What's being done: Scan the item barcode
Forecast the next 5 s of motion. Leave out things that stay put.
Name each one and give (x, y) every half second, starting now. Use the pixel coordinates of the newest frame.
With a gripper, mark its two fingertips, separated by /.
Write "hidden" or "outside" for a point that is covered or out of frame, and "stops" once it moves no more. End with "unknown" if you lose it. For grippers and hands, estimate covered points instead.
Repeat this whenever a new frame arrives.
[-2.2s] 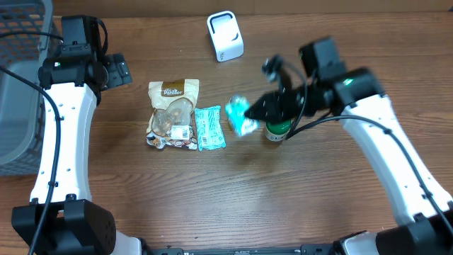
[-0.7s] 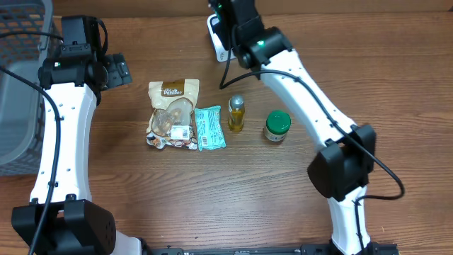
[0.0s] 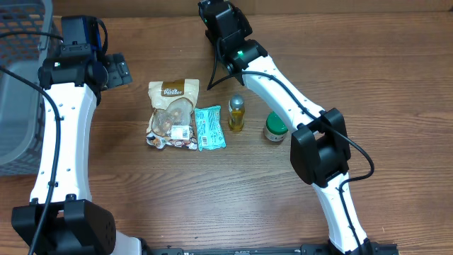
small teal tissue pack: hidden (227, 18) (227, 18) (226, 16) (229, 16) (241, 12) hidden hidden (389, 127) stops
robot's right gripper: (229, 19)/(229, 19) (229, 27)/(229, 27) (229, 27)/(229, 27) (229, 22)/(229, 22) (233, 24)/(233, 24) (245, 15)/(245, 15) (313, 30)/(313, 30) (380, 97)/(380, 97) (399, 130)/(400, 130) (390, 130)/(408, 138) (365, 88)/(391, 113)

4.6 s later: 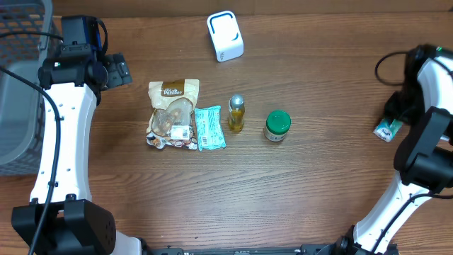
robot's right gripper: (393, 124)/(411, 132) (359, 86)/(383, 112) (317, 86)/(345, 107) (281, 88)/(311, 101) (277, 84)/(307, 96) (263, 74)/(293, 81) (254, 54)/(282, 62) (225, 86)/(259, 83) (219, 92)/(255, 90) (222, 102)/(256, 100) (222, 102)/(257, 99)

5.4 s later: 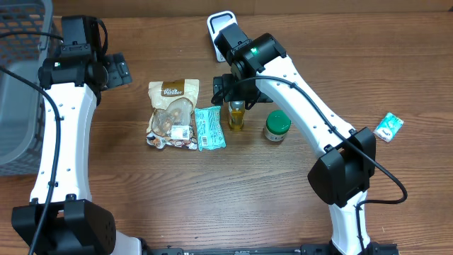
robot's right gripper: (222, 102)/(257, 99) (222, 102)/(257, 99) (222, 102)/(257, 99) (221, 101)/(256, 98) (224, 102)/(248, 101) (229, 110)/(245, 110) stops

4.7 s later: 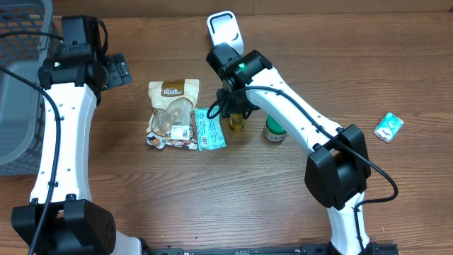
yellow liquid bottle with silver cap: (236, 113) (236, 113) (236, 115) (244, 101) (250, 99) (250, 104) (247, 105) (240, 102) (239, 61) (239, 15) (232, 16)
robot's right gripper: (228, 112)/(248, 107) (229, 110)/(245, 106) (233, 110)/(243, 108) (242, 91)/(252, 91) (265, 94)/(270, 94) (262, 94)/(265, 93) (262, 94)/(265, 93) (242, 101)/(247, 98) (245, 64)/(256, 60) (243, 16)/(255, 11) (225, 25)/(232, 18)

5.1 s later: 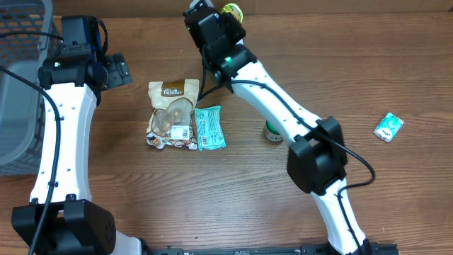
yellow liquid bottle with silver cap: (230, 16) (226, 14) (224, 14) (226, 16) (233, 13) (258, 11) hidden hidden (380, 83) stops
robot's right gripper: (223, 26)/(230, 20) (219, 17)/(225, 11) (218, 22)/(223, 15) (220, 27)/(225, 21) (227, 20)/(232, 15) (250, 22)/(256, 16) (287, 46)/(297, 42) (358, 63)/(369, 64) (379, 76)/(391, 80) (370, 72)/(405, 82) (353, 27)/(391, 36)

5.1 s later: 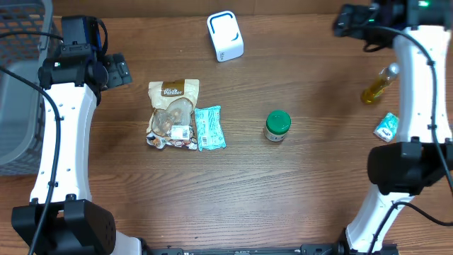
jar with green lid: (277, 125) (277, 125) (277, 125) (277, 125) (277, 125) (277, 125) (277, 125) (274, 124) (261, 122) (256, 121) (258, 120)
robot's right gripper: (333, 29)/(370, 36) (272, 74)/(305, 77) (266, 109)/(300, 115) (260, 121)/(294, 125) (264, 122)/(295, 125) (266, 122)/(294, 124) (267, 125)/(292, 127) (265, 123)/(285, 125) (248, 120)/(268, 118) (248, 121)/(269, 115) (245, 117)/(277, 118)

